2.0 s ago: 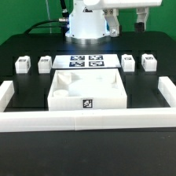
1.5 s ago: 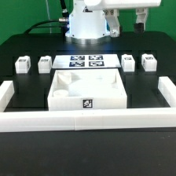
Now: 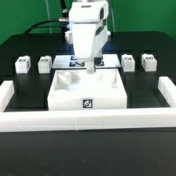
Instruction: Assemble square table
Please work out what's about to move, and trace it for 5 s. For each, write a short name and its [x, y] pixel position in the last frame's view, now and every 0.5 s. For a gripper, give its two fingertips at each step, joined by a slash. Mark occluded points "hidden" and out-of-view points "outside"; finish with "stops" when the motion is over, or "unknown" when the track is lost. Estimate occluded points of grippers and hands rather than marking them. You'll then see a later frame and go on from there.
white square tabletop: [87, 89] [87, 89] [86, 90] [85, 91] [85, 89] [100, 90] [131, 94] [131, 95] stops
gripper: [92, 72]/[97, 65] [94, 79]/[94, 73] [93, 83]/[93, 77] [93, 81]/[93, 80] [93, 81]/[93, 80] [100, 81]/[100, 80] [132, 85]/[131, 84] [132, 87]/[130, 82] [133, 89]/[129, 81] [133, 89]/[129, 81] [141, 70]/[139, 63]

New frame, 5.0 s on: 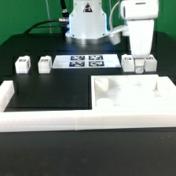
gripper: [141, 70]/[139, 63] [153, 58]/[156, 53] [158, 52]/[174, 48] [157, 54]/outside [146, 56]/[170, 53] [136, 59]/[159, 57] [139, 53]/[163, 53] [141, 53]/[164, 54] [143, 61]/[165, 62] [144, 62]/[162, 63] [148, 62]/[158, 63]

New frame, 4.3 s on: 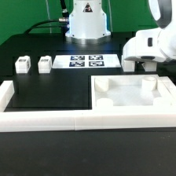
white table leg: [149, 63] [152, 62] [151, 58] [151, 44] [155, 32] [160, 31] [170, 35] [174, 38] [169, 53] [168, 67] [168, 78]
gripper: [142, 62]/[164, 63] [148, 62]/[158, 63] [148, 61]/[158, 62] [145, 36]/[156, 36] [148, 28]/[161, 28] [154, 28]/[167, 28] [168, 28]/outside [171, 29]/outside [161, 47]/outside [167, 62]/outside [163, 71]/outside

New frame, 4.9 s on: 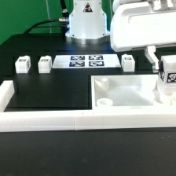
white table leg: [169, 78] [168, 79] [167, 80] [167, 81] [166, 85] stops
gripper: [163, 71]/outside [164, 71]/outside [161, 70]/outside [160, 74]/[174, 72] [160, 78]/[174, 77] [152, 79]/outside [151, 79]/outside [147, 77]/outside [150, 82]/outside [149, 81]/outside [158, 79]/[174, 79]

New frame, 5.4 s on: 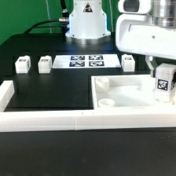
gripper: [159, 78]/[174, 81] [166, 78]/[174, 83] [162, 73]/outside [154, 76]/outside [160, 79]/outside [161, 79]/outside [157, 78]/[167, 83] [157, 78]/[166, 83] [153, 76]/outside [154, 81]/outside [161, 81]/outside

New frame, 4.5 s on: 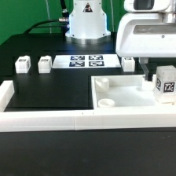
gripper: [154, 81]/outside [161, 81]/outside [157, 81]/[171, 84] [159, 80]/[164, 84] [161, 79]/outside [155, 80]/outside [144, 84]/outside [154, 83]/[170, 84] [160, 82]/[171, 85] [167, 82]/[168, 86] [162, 80]/outside

